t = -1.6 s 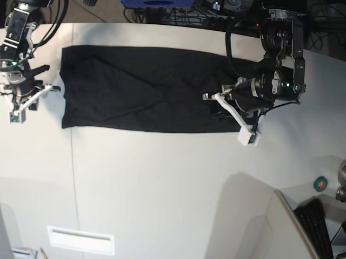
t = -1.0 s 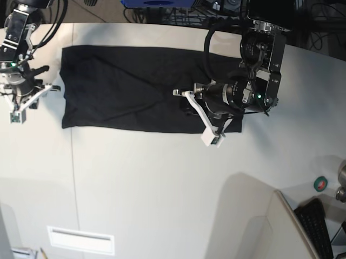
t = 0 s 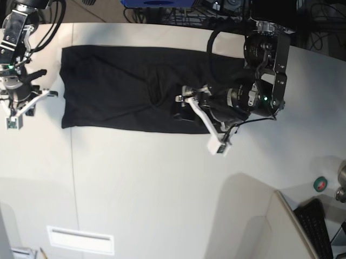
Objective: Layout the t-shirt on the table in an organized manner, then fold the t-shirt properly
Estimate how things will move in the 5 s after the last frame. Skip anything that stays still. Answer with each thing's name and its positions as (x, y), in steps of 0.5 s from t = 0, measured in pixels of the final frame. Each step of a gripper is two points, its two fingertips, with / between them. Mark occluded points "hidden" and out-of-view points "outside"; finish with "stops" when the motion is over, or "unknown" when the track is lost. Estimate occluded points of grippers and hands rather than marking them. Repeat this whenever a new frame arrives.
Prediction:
robot's left gripper: (194, 121)/(170, 114) (193, 84)/(193, 84) (181, 98)/(181, 98) (154, 137)/(154, 137) (183, 93)/(183, 93) (176, 114)/(176, 114) (161, 137)/(161, 137) (289, 116)/(289, 116) (333, 68)/(333, 68) stops
robot's right gripper: (30, 117)/(30, 117) (34, 118)/(34, 118) (35, 117)/(35, 117) (35, 117)/(35, 117) (35, 117)/(35, 117) (35, 117)/(35, 117) (73, 103)/(73, 103) (154, 92)/(138, 95) (147, 95)/(133, 95) (151, 85)/(146, 85) (145, 72)/(144, 72)

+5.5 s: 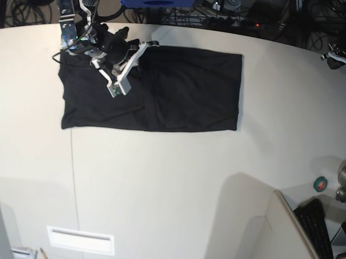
black t-shirt: (150, 89) (150, 89) (150, 89) (150, 89) (149, 89) (145, 90) (139, 91) (129, 93) (146, 93) (158, 93) (166, 93)
robot's left gripper: (330, 68)/(330, 68) (320, 78)/(320, 78) (283, 89)/(283, 89) (260, 96)/(260, 96) (245, 95)/(245, 95) (225, 98)/(225, 98) (208, 102)/(208, 102) (210, 102)/(210, 102) (243, 96)/(243, 96) (246, 93)/(246, 93) (277, 90)/(276, 90)
robot's right gripper: (145, 71)/(144, 71) (99, 99)/(81, 98) (48, 100)/(35, 96) (63, 93)/(51, 88) (85, 94)/(72, 91) (78, 94)/(69, 92) (61, 99)/(61, 99) (52, 108)/(51, 108) (121, 106)/(120, 106) (173, 110)/(172, 110) (191, 102)/(190, 102)

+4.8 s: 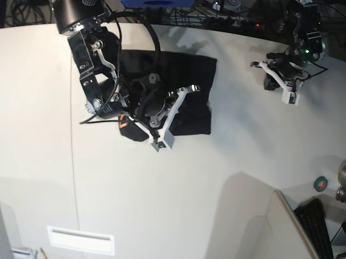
black t-shirt: (164, 93) (169, 93) (169, 93) (169, 93) (170, 93) (170, 93) (170, 93) (170, 92) (170, 91) (179, 90) (184, 90)
robot's left gripper: (264, 89)/(264, 89) (284, 84)/(284, 84) (290, 84)/(290, 84) (323, 74)/(322, 74) stops
robot's right gripper: (182, 108)/(181, 108) (194, 99)/(194, 99) (219, 119)/(201, 125) (138, 121)/(138, 121) (166, 115)/(166, 115) (218, 144)/(217, 144) (156, 109)/(156, 109) (210, 58)/(210, 58) (157, 105)/(157, 105) (189, 112)/(189, 112) (201, 116)/(201, 116)

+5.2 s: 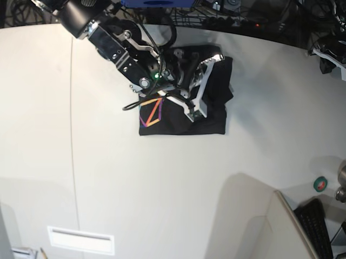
black t-shirt: (184, 90) (184, 90) (184, 90) (185, 89) (191, 86) (197, 83) (199, 82) (200, 82) (189, 85) (159, 92) (147, 96)
robot's left gripper: (323, 73)/(323, 73) (323, 73)/(323, 73) (323, 73)/(323, 73) (322, 73)/(322, 73) (322, 72)/(322, 72) (298, 72)/(298, 72) (267, 73)/(251, 71) (244, 80)/(224, 82) (238, 95)/(236, 95) (179, 136)/(178, 133) (125, 132)/(125, 129)
robot's right gripper: (201, 83)/(201, 83) (190, 97)/(190, 97) (195, 131)/(195, 131) (199, 119)/(199, 119) (221, 99)/(221, 99) (220, 107)/(220, 107) (146, 117)/(146, 117) (127, 119)/(127, 119) (106, 127)/(106, 127) (81, 117)/(81, 117) (61, 107)/(61, 107)

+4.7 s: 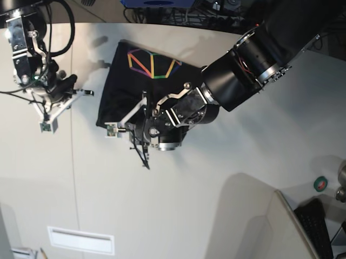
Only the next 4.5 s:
black t-shirt: (148, 94) (146, 97) (144, 99) (145, 99) (144, 100) (139, 103) stops
robot's left gripper: (134, 130)/(134, 127) (124, 143)/(124, 130) (189, 182)/(184, 176) (310, 83)/(310, 83) (312, 81)/(312, 81) (310, 76)/(310, 76) (301, 79)/(301, 79) (279, 41)/(278, 41) outside outside
robot's right gripper: (68, 109)/(68, 109) (61, 107)/(61, 107) (84, 133)/(81, 133) (97, 145)/(82, 144) (102, 129)/(96, 129) (96, 133)/(94, 133) (69, 137)/(60, 136) (41, 37)/(40, 37) outside (88, 4)/(87, 4)

